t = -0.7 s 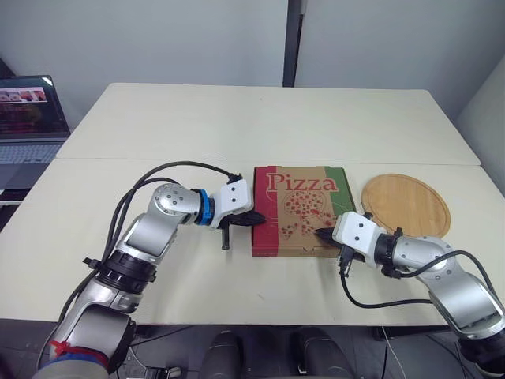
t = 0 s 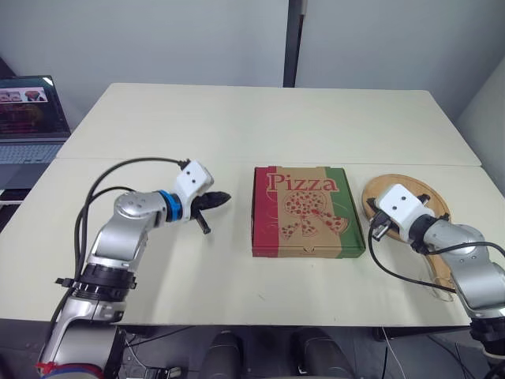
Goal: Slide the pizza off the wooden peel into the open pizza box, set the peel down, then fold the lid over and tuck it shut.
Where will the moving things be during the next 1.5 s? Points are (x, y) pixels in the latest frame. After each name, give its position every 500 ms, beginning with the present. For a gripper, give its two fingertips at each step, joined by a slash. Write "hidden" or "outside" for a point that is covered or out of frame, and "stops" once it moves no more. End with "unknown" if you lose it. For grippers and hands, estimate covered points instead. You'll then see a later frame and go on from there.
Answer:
cardboard pizza box: (305, 211) (296, 214) (286, 220) (284, 221)
left gripper: (230, 196)/(229, 198) (238, 229)/(237, 232) (232, 236)/(230, 240) (230, 237)/(228, 240)
right gripper: (368, 200)/(368, 202) (349, 222)/(348, 224) (338, 228)/(338, 231) (337, 229)/(337, 232)

